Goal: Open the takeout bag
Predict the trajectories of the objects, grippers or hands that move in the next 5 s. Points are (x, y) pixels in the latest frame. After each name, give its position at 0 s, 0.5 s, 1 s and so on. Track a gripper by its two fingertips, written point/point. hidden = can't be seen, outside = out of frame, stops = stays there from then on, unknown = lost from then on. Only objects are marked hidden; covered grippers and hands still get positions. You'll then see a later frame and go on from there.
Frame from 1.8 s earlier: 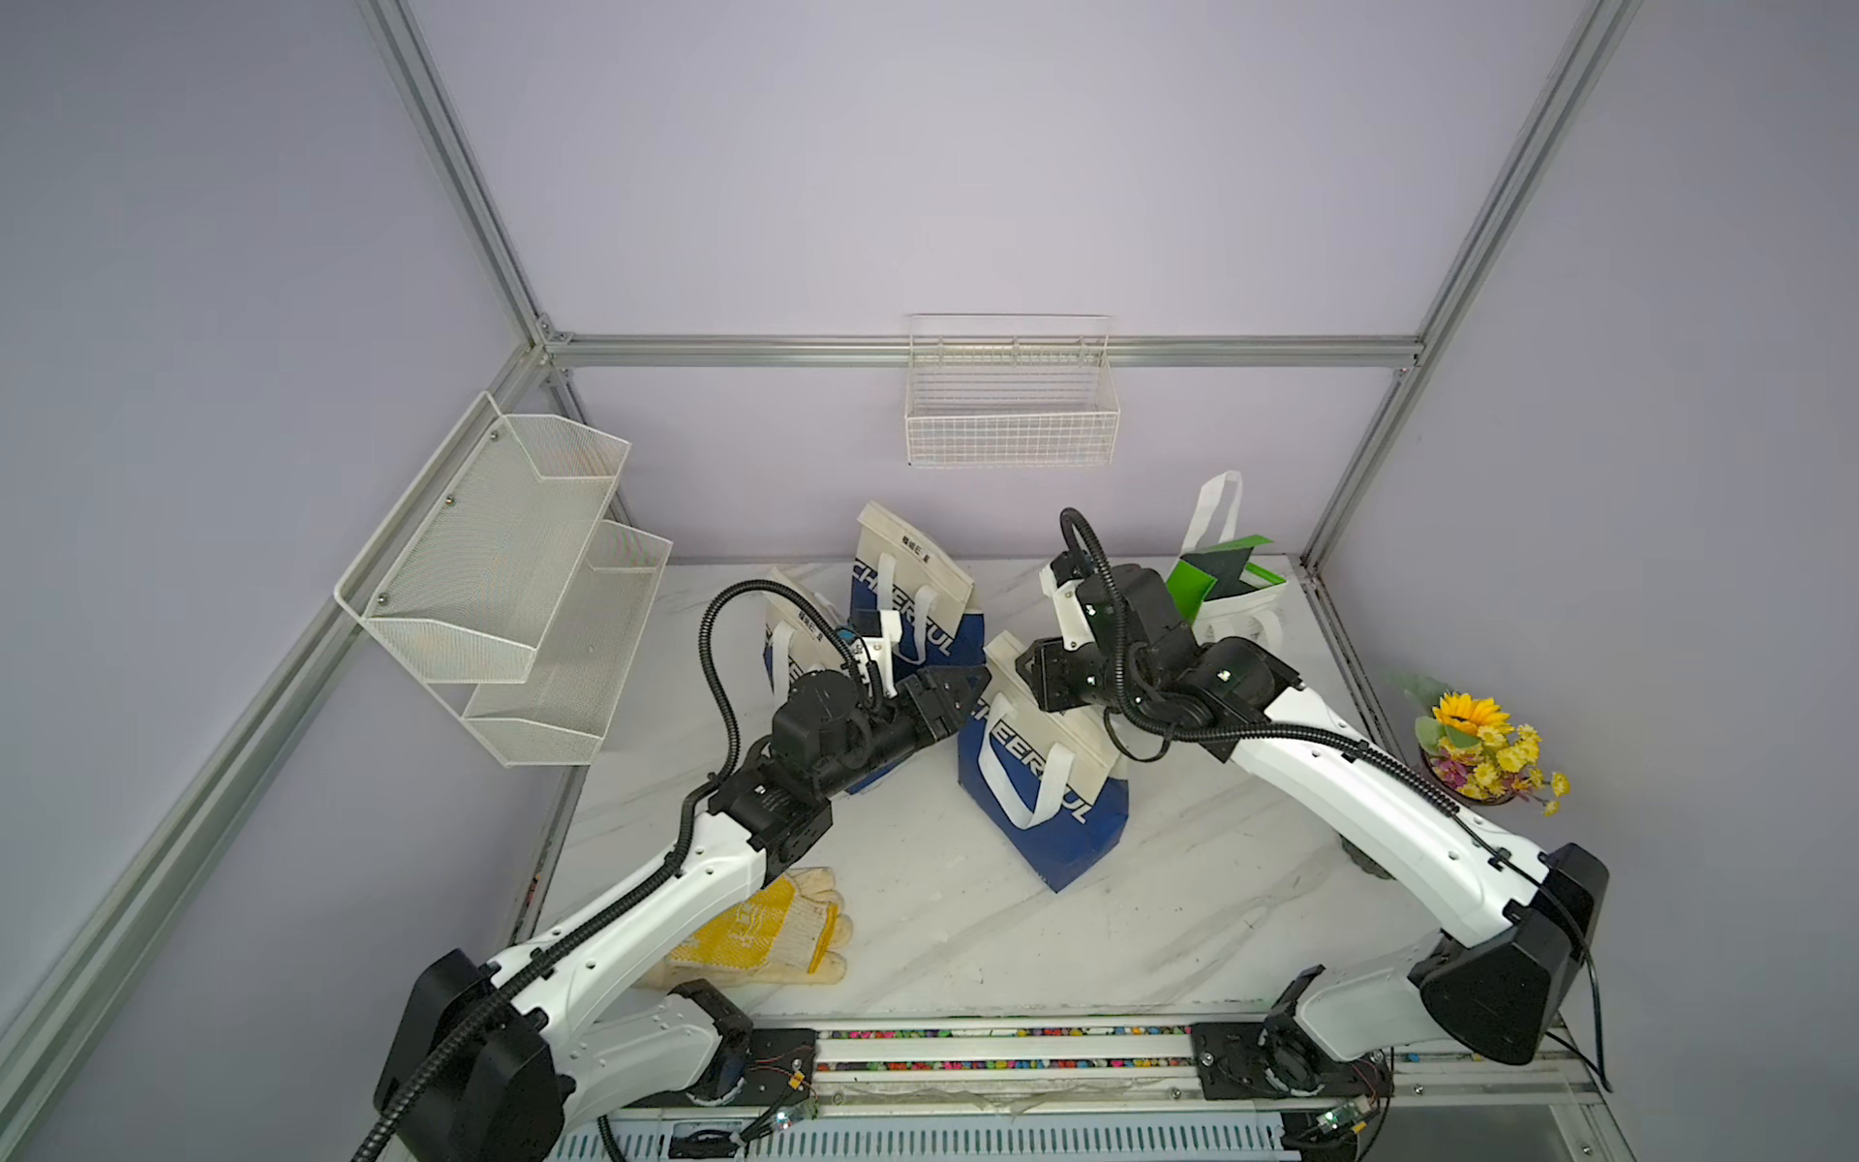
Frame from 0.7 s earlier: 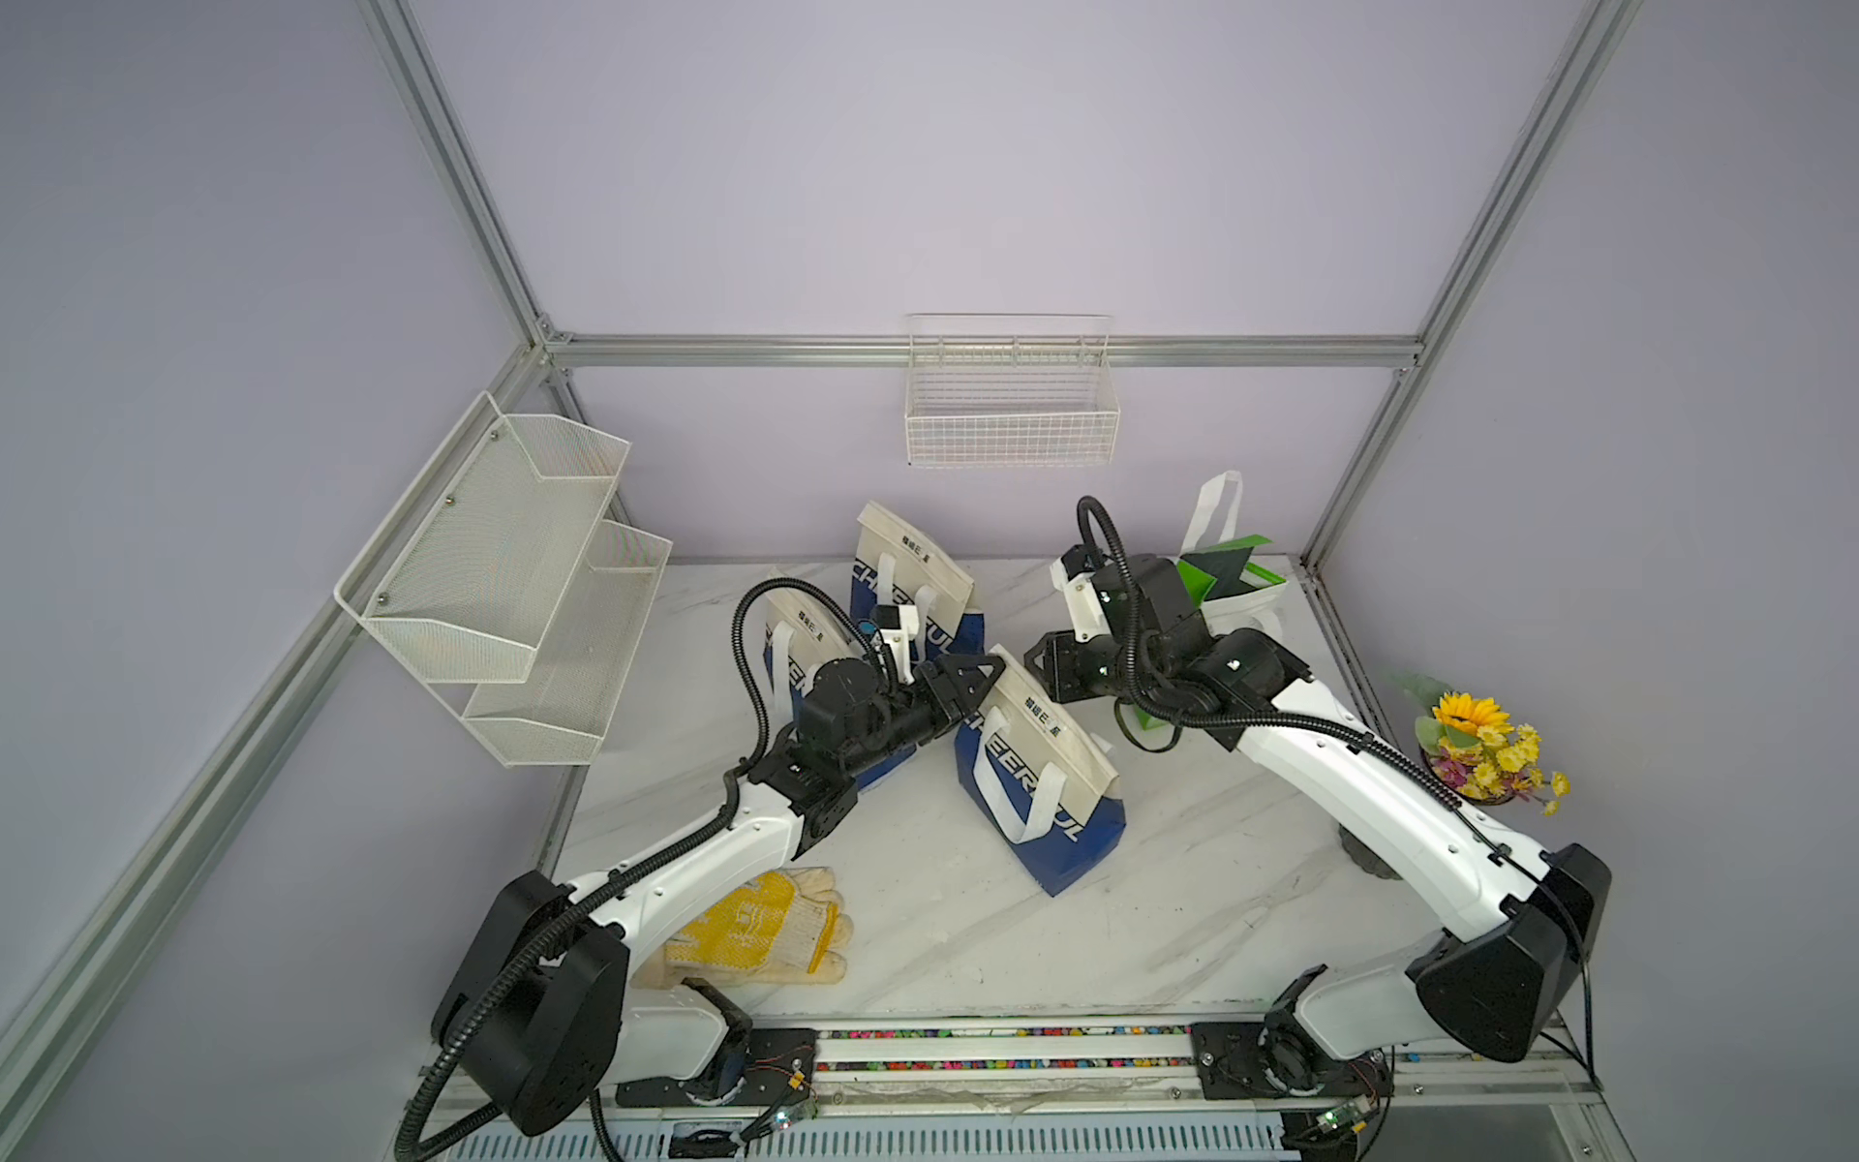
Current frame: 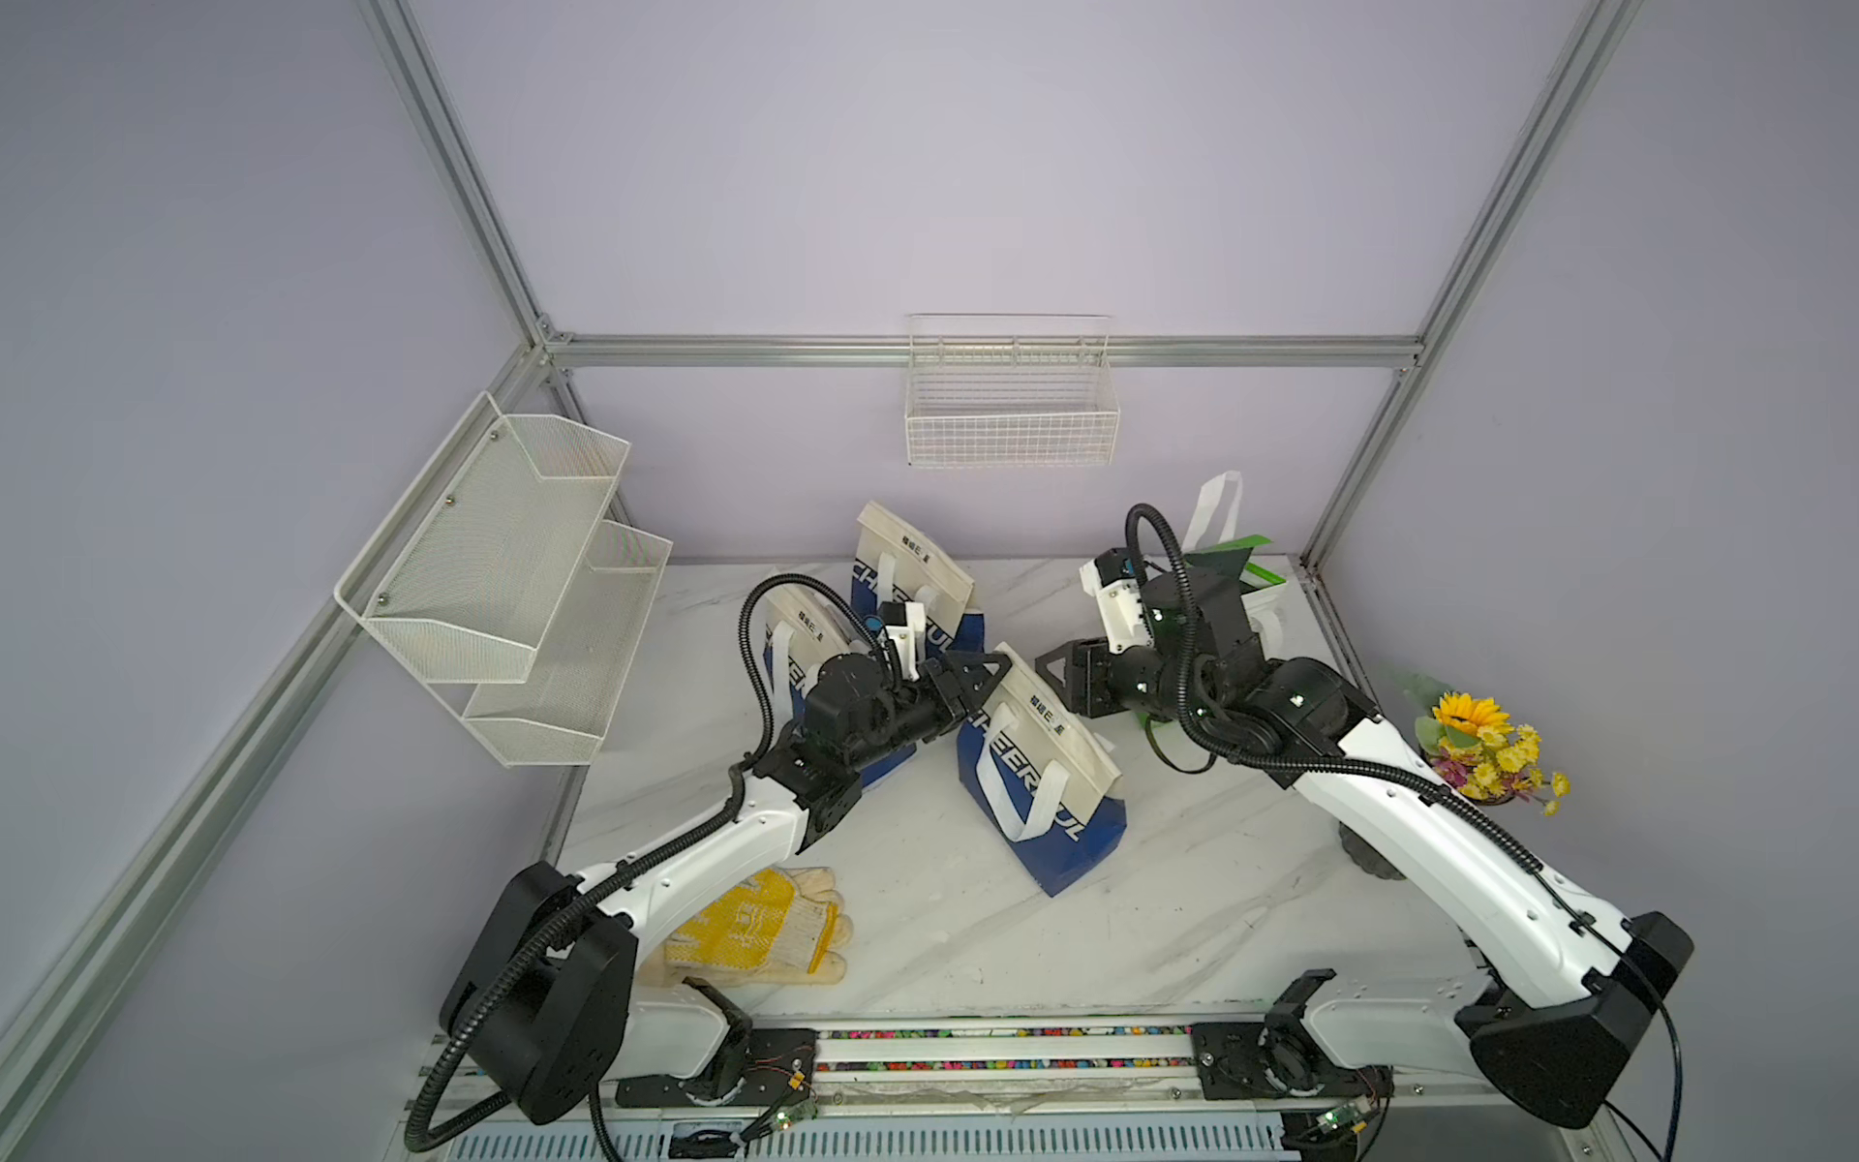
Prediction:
blue and cream takeout bag: (1040, 776) (1037, 778) (1037, 779) (1037, 779) (1016, 780) (988, 780) (970, 777) (974, 783) (983, 787) (992, 778) (993, 769)
robot's left gripper: (994, 675)/(1009, 662) (995, 676)/(1010, 663) (1008, 660)/(1016, 652) (1019, 655)/(1020, 654) (990, 665)/(991, 664) (947, 681)/(947, 681) (932, 692)/(932, 691) (924, 703)/(944, 676) (968, 738)/(1001, 709) (989, 716)/(1013, 693) (1018, 683)/(1019, 682)
robot's right gripper: (1035, 666)/(1066, 661) (1017, 680)/(1018, 680) (1025, 677)/(1026, 677) (1017, 680)/(1019, 680) (999, 704)/(1044, 684) (964, 745)/(1023, 710) (994, 724)/(1048, 698) (993, 716)/(1008, 707) (994, 727)/(1005, 721) (1032, 735)/(1076, 715) (1050, 737)/(1099, 721)

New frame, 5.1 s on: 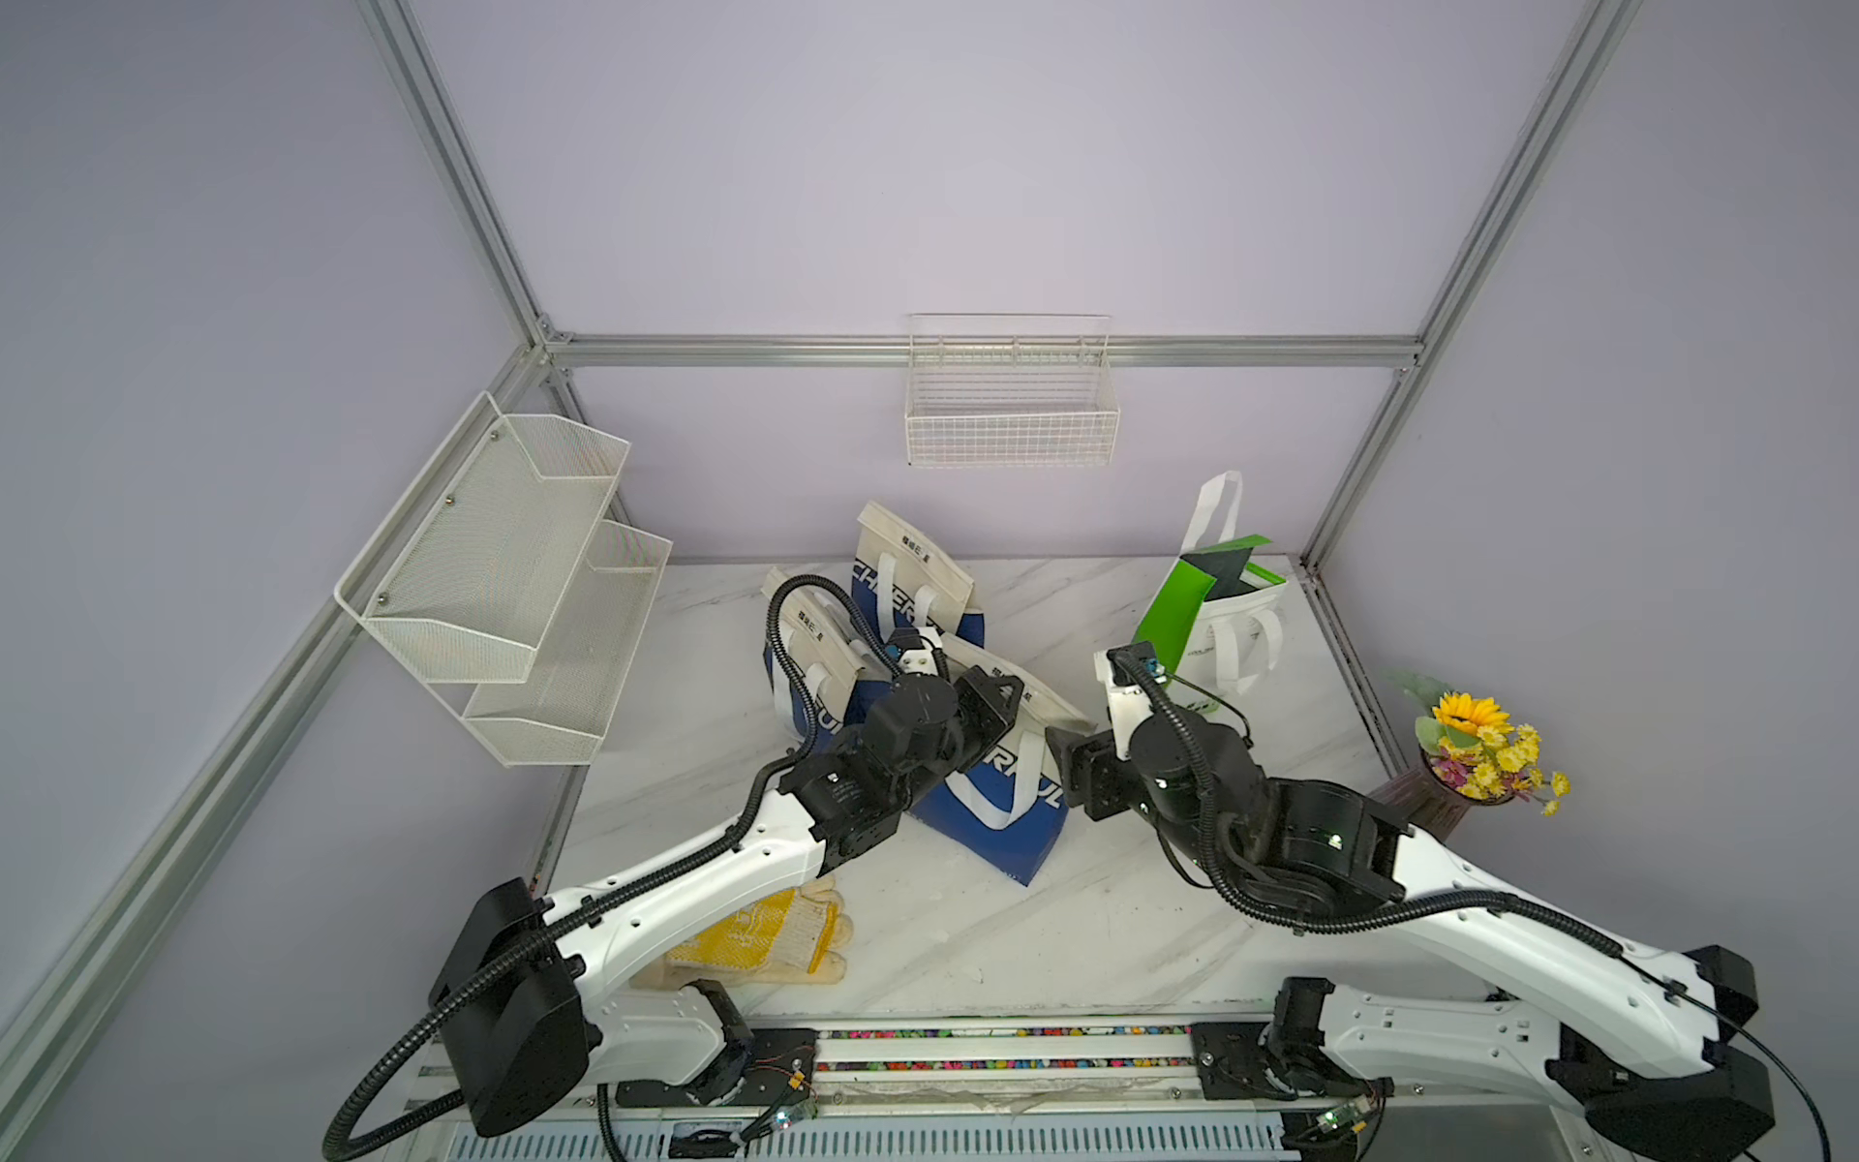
blue and cream takeout bag: (993, 767) (988, 769) (1002, 761) (1005, 773) (999, 779) (1002, 787) (1031, 741) (1072, 651) (1133, 589) (1139, 576) (1130, 596)
robot's left gripper: (1021, 684)/(1022, 683) (1018, 685)/(1019, 684) (1016, 688)/(1017, 687) (1019, 693)/(1020, 692) (1020, 688)/(1021, 687) (1021, 685)/(1022, 685) (967, 677)/(1000, 650) (929, 726)/(955, 716) (908, 745)/(927, 737) (898, 752)/(916, 744) (895, 760)/(910, 753)
robot's right gripper: (1046, 734)/(1105, 715) (1042, 722)/(1110, 701) (1038, 739)/(1105, 715) (1011, 732)/(1082, 693) (1011, 735)/(1073, 692) (1034, 695)/(1042, 689) (1060, 636)/(1062, 635) (1133, 551)/(1136, 551) (1199, 539)/(1202, 540) (1185, 529)/(1213, 534) (1190, 533)/(1193, 533)

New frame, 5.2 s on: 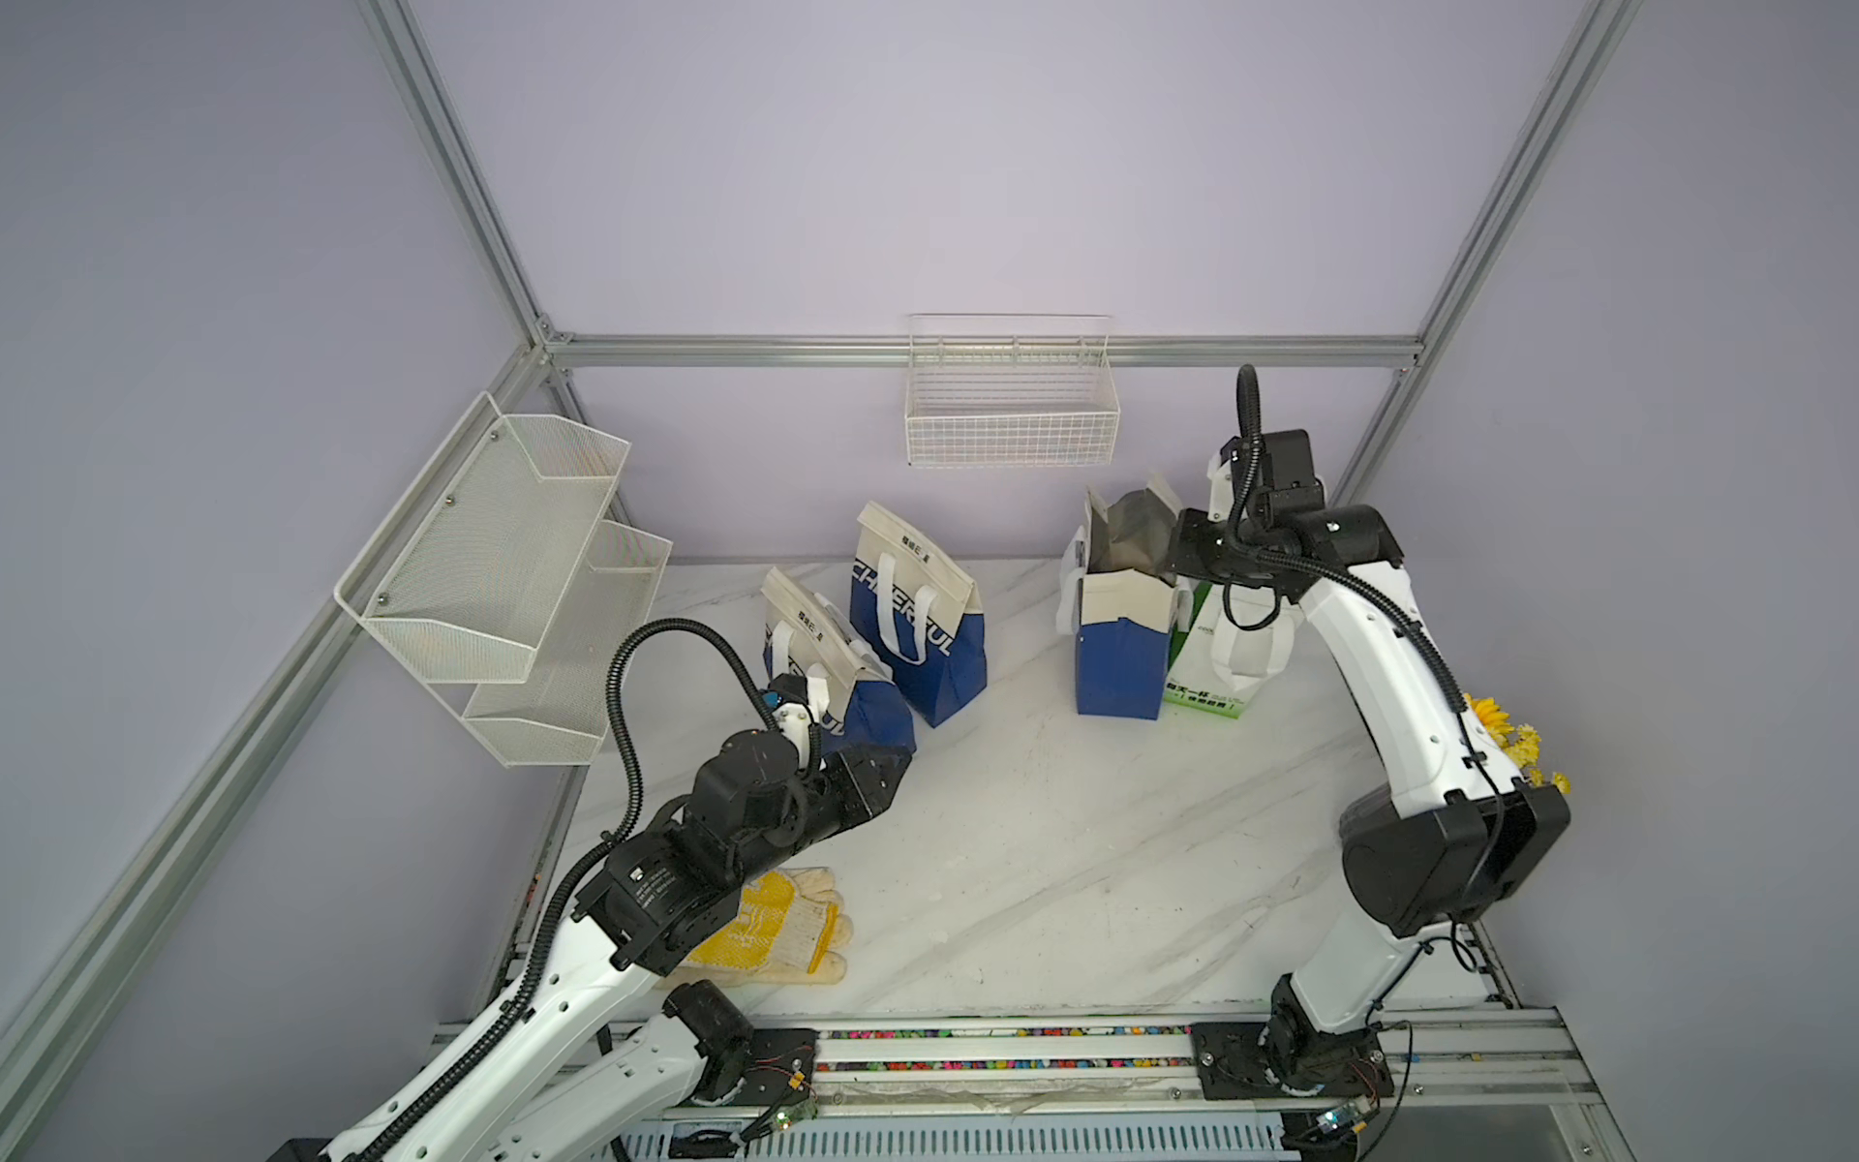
blue and cream takeout bag: (1127, 604) (1134, 634) (1141, 663) (1145, 677) stops
blue and cream takeout bag: (918, 613) (918, 613) (918, 613) (916, 612) (911, 611) (945, 652) (979, 709) (974, 741) stops
robot's left gripper: (895, 761)/(910, 753) (898, 779)/(911, 772) (899, 783)/(912, 776) (877, 781)/(897, 768) (850, 811)/(882, 793) (863, 823)/(885, 810) (885, 791)/(913, 775) (898, 763)/(920, 747) (900, 761)/(924, 743) (890, 754)/(916, 734) (894, 719)/(916, 697)
robot's right gripper: (1178, 550)/(1180, 551) (1195, 577)/(1198, 578) (1201, 540)/(1234, 548) (1010, 563)/(1062, 556) (907, 589)/(949, 582) (958, 613)/(962, 612) (981, 717)/(1014, 708) (949, 654)/(991, 644) (1027, 649)/(1094, 639) (1091, 677)/(1149, 673) (959, 682)/(980, 680)

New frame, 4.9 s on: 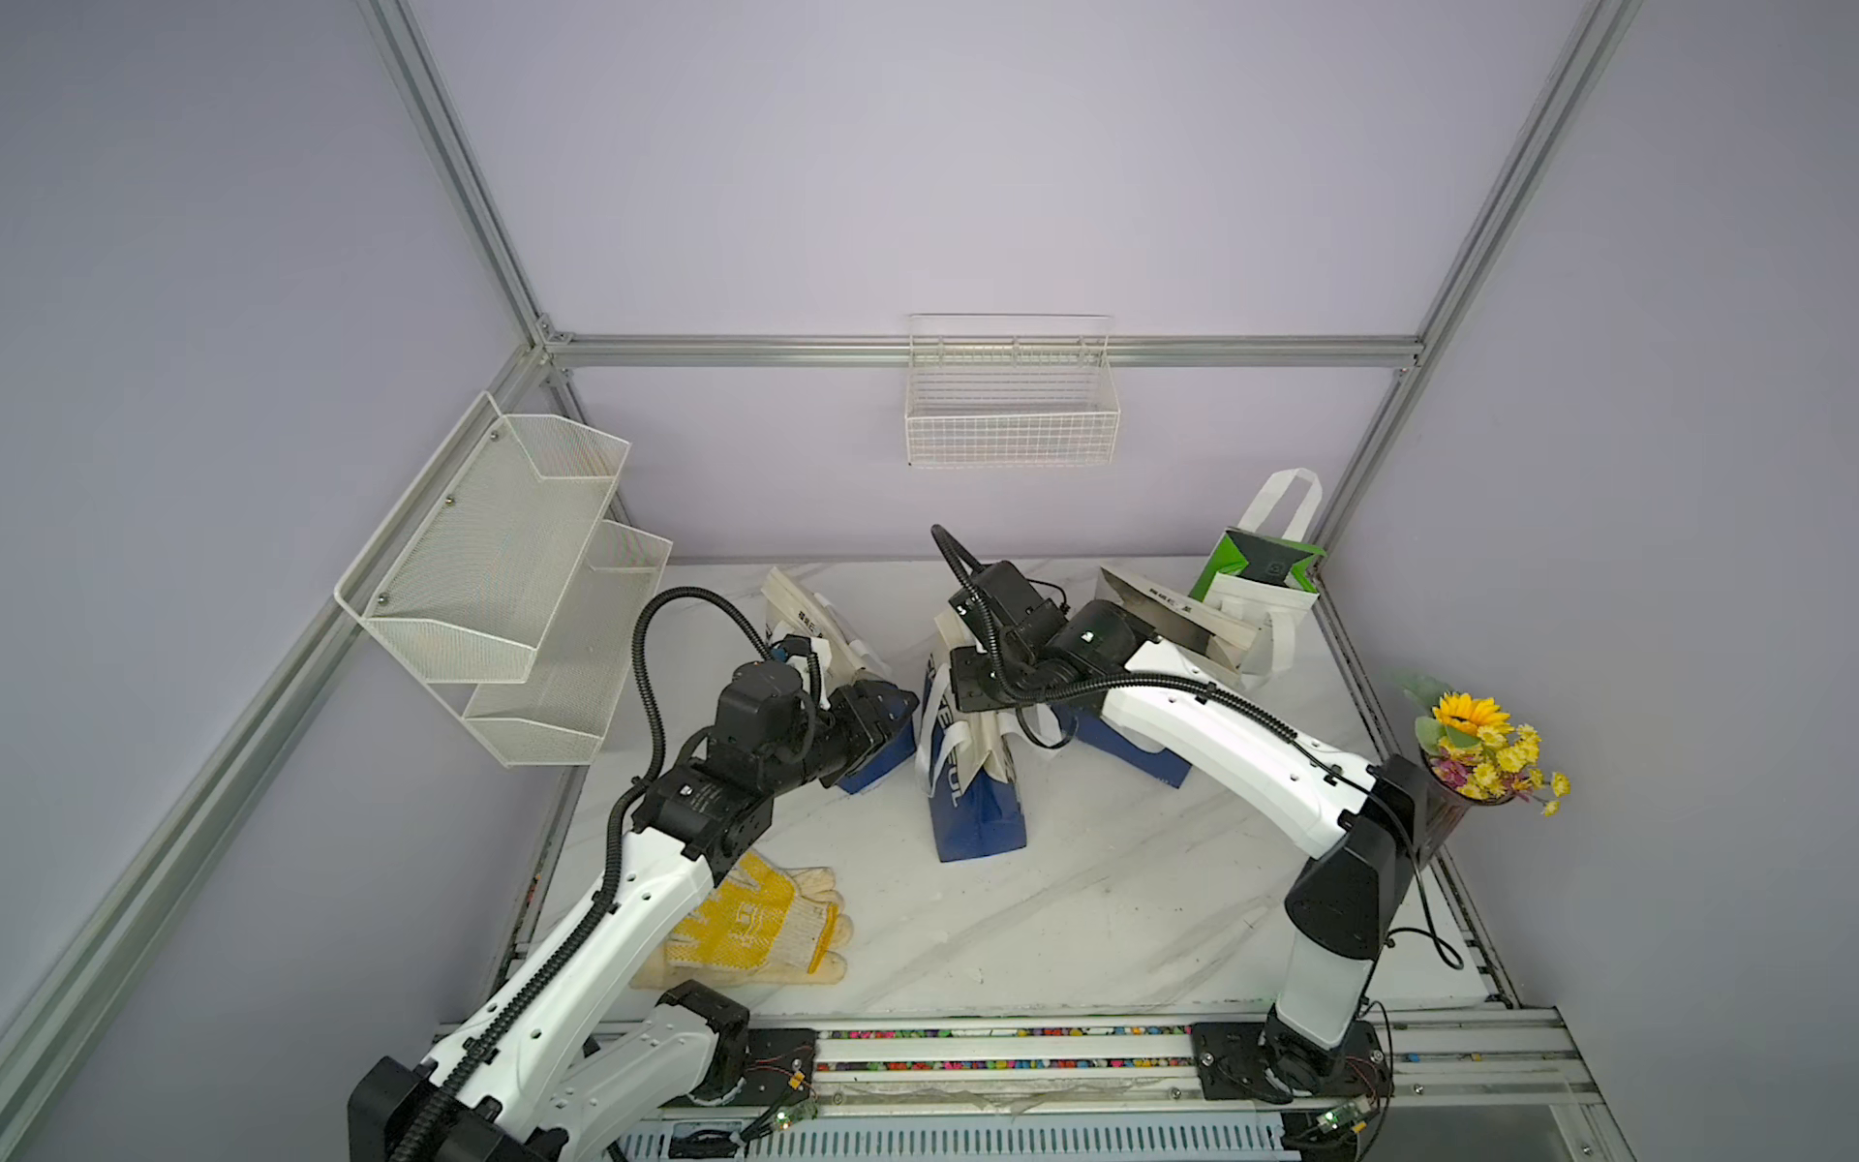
robot's left gripper: (894, 721)/(917, 699) (906, 717)/(926, 695) (921, 672)/(936, 648) (945, 659)/(955, 633) (964, 663)/(970, 647) (974, 657)/(974, 656) (965, 662)/(965, 661) (955, 667)/(956, 666) (937, 654)/(937, 653) (949, 694)/(971, 658) (978, 664)/(986, 649)
robot's right gripper: (957, 683)/(984, 680) (968, 674)/(986, 673) (987, 681)/(989, 680) (998, 692)/(1000, 692) (993, 696)/(995, 696) (994, 695)/(995, 695) (955, 700)/(1005, 674) (965, 725)/(1012, 699) (1016, 691)/(1062, 671) (998, 684)/(1000, 682) (997, 682)/(999, 681)

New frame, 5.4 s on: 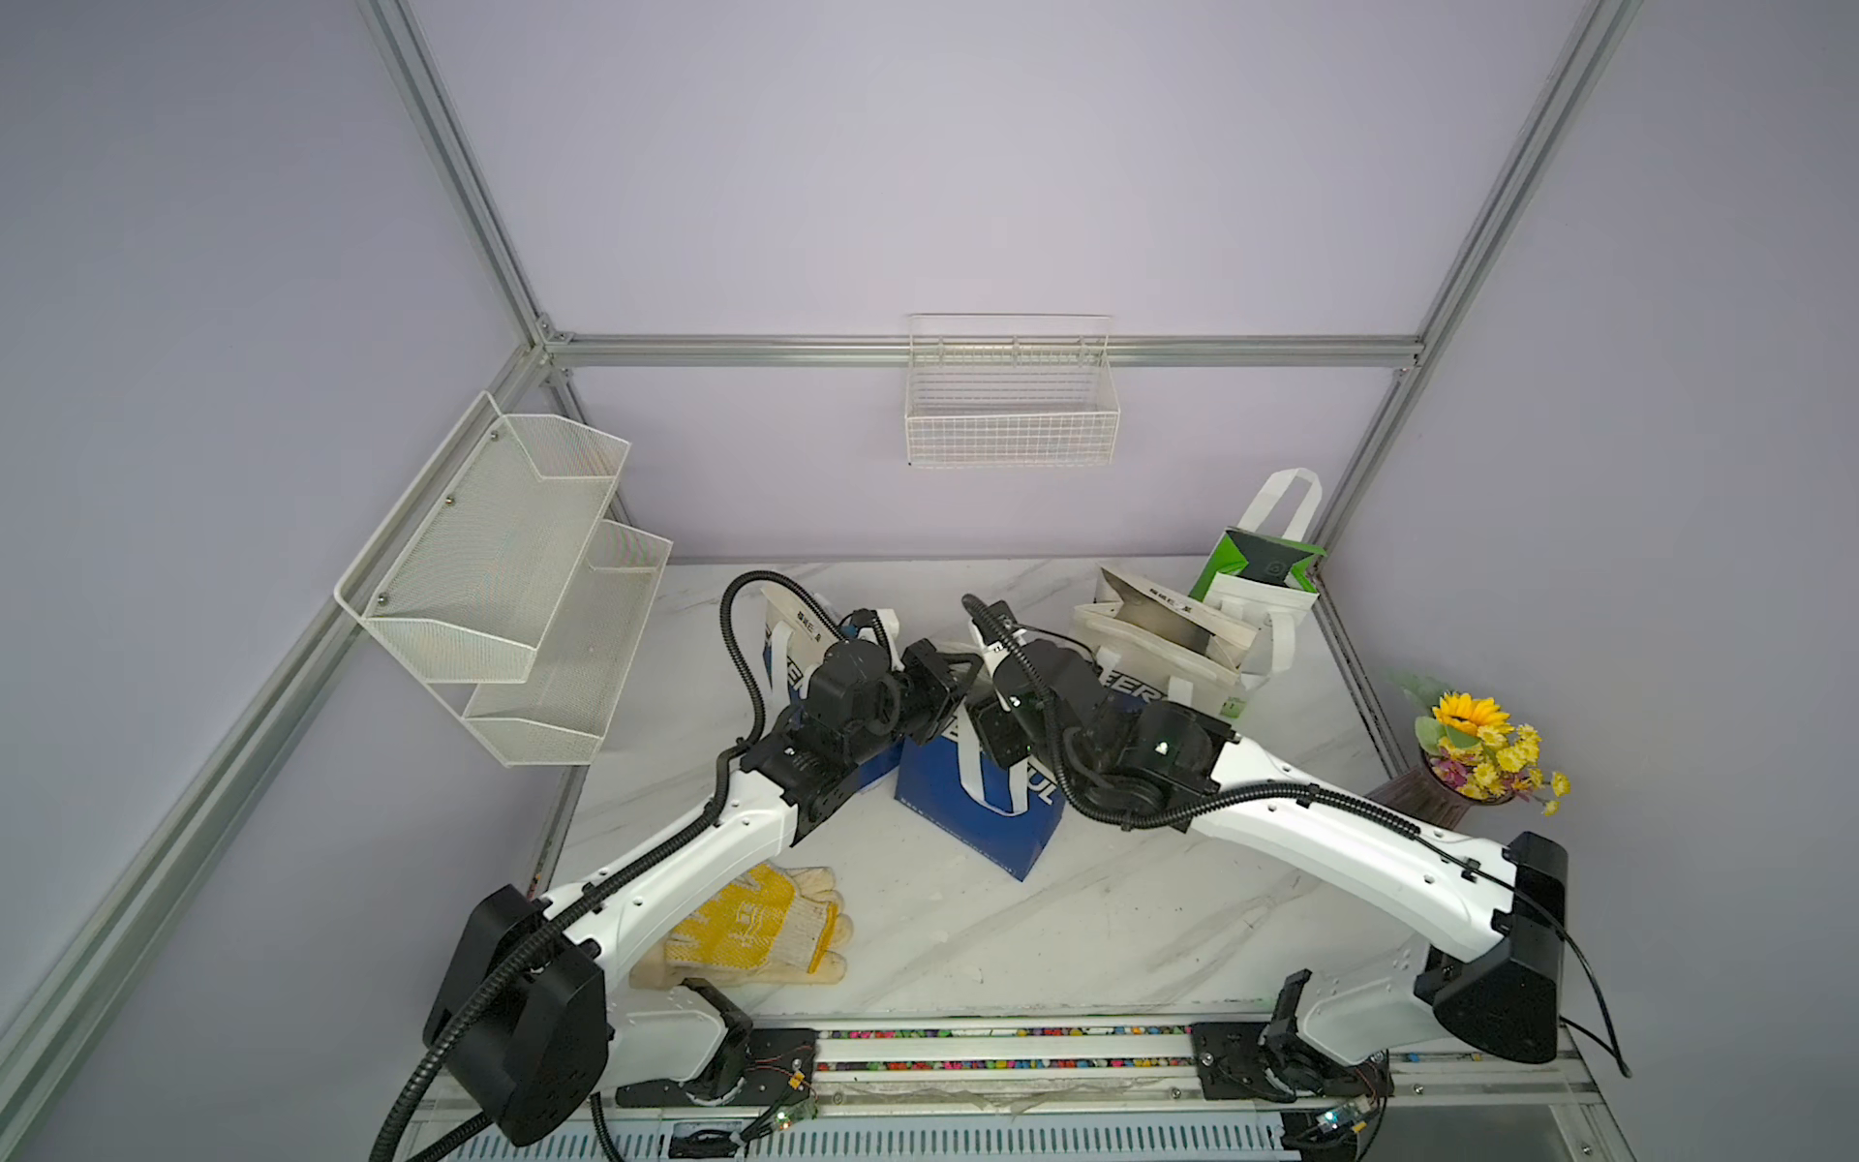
robot's left gripper: (981, 662)/(982, 661) (958, 670)/(958, 669) (945, 682)/(945, 681) (944, 699)/(947, 690) (980, 693)/(998, 659) (1016, 678)/(1017, 676) (1016, 679)/(1016, 678) (1012, 679)/(1013, 678) (996, 675)/(997, 674) (986, 671)/(986, 669) (972, 655)/(975, 621)
robot's right gripper: (970, 698)/(1016, 673) (978, 687)/(1027, 665) (976, 696)/(1038, 667) (995, 695)/(998, 694) (1006, 703)/(1008, 702) (1012, 707)/(1014, 706) (1024, 703)/(1105, 678) (1032, 708)/(1107, 695) (1038, 724)/(1111, 711) (968, 752)/(1045, 700) (984, 707)/(1058, 657)

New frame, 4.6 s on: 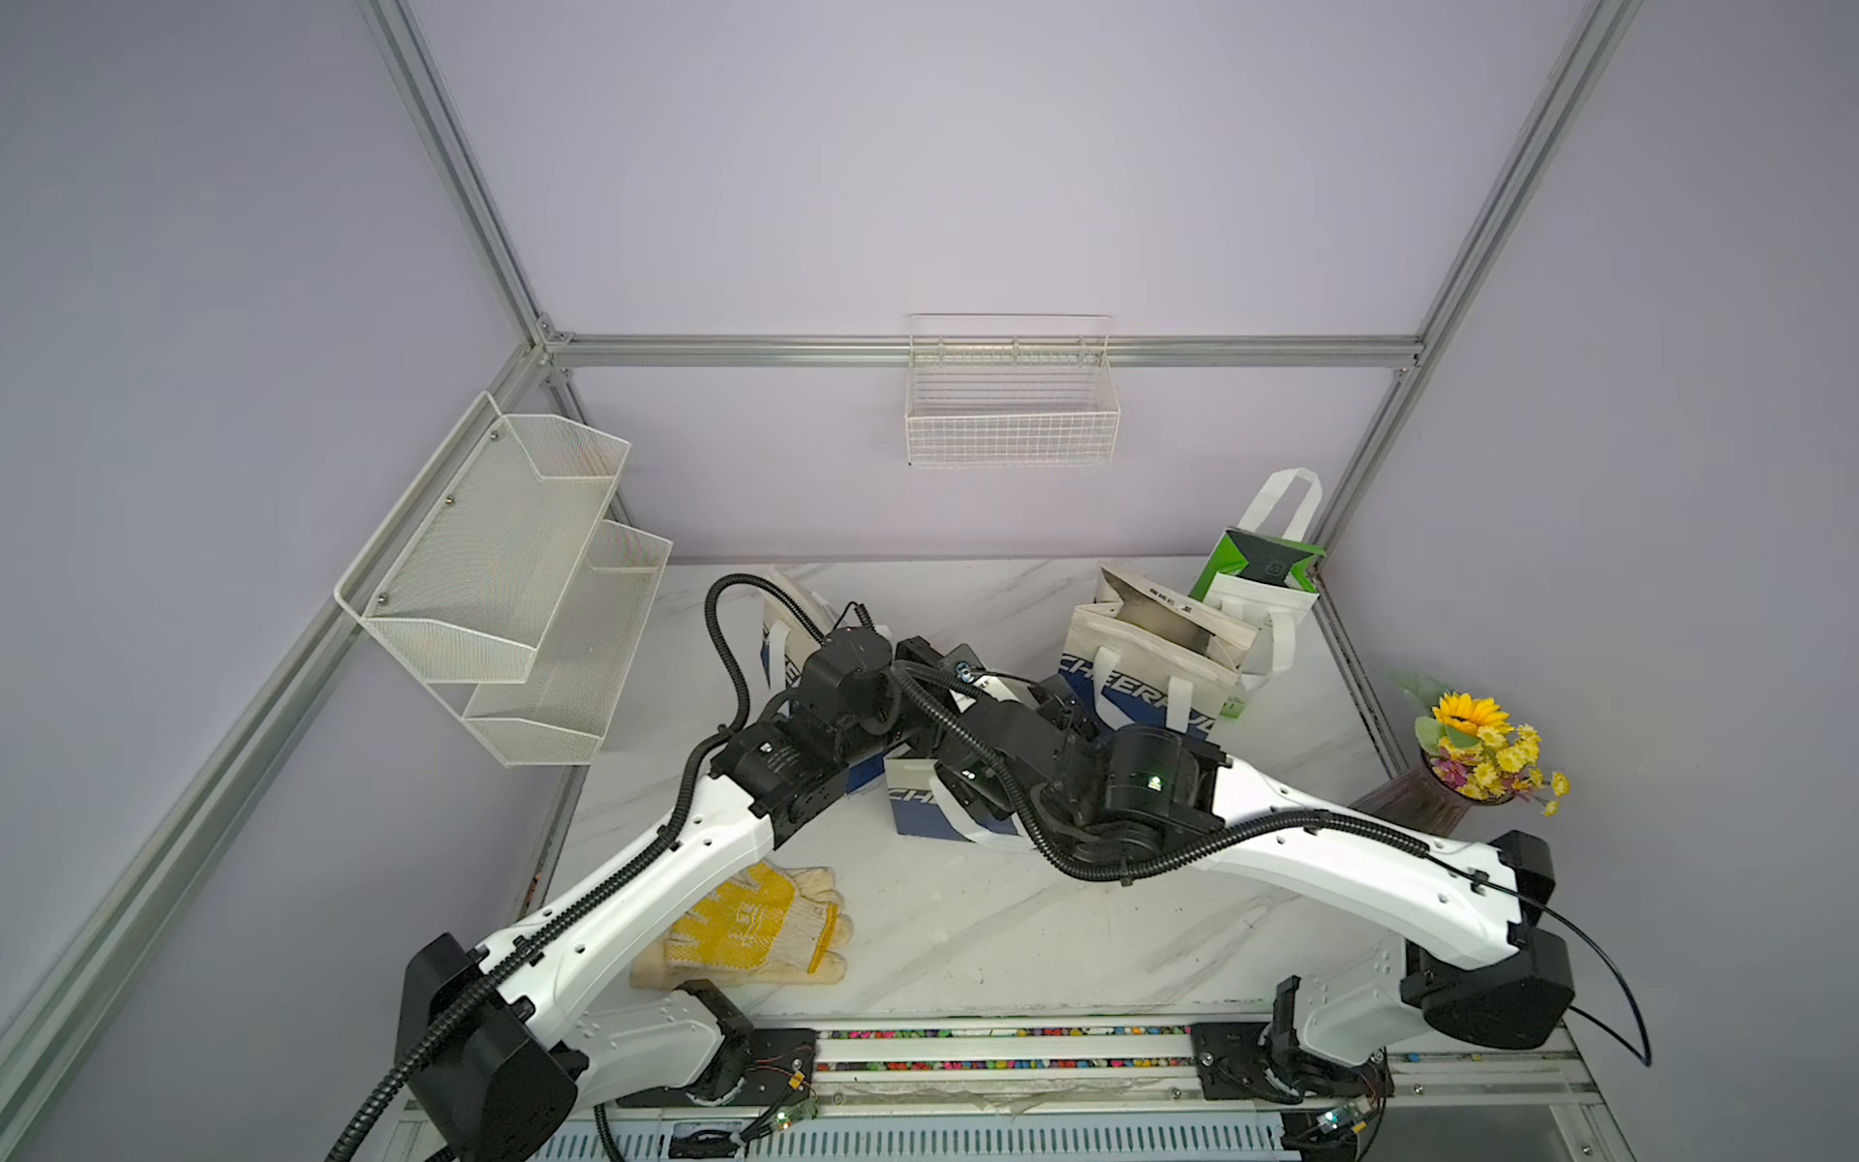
blue and cream takeout bag: (970, 761) (982, 752) (988, 744) (992, 728) (1004, 674) (1016, 628) (1025, 619) stops
blue and cream takeout bag: (837, 683) (837, 683) (837, 683) (837, 683) (837, 683) (837, 683) (837, 683) (835, 683) (863, 688) (938, 738) (956, 799)
robot's left gripper: (983, 668)/(983, 667) (975, 656)/(978, 620) (972, 657)/(977, 618) (959, 658)/(966, 619) (902, 667)/(914, 630) (847, 706)/(867, 673) (790, 719)/(807, 682) (756, 731)/(771, 691) (781, 731)/(797, 693) (864, 687)/(882, 657) (873, 692)/(888, 663)
robot's right gripper: (959, 748)/(1033, 694) (983, 710)/(1055, 659) (988, 677)/(1052, 633) (1004, 642)/(1067, 606) (1021, 610)/(1024, 609) (1097, 547)/(1099, 546) (1044, 517)/(1096, 507) (800, 629)/(854, 602) (842, 646)/(845, 645) (929, 688)/(932, 686) (898, 695)/(932, 675)

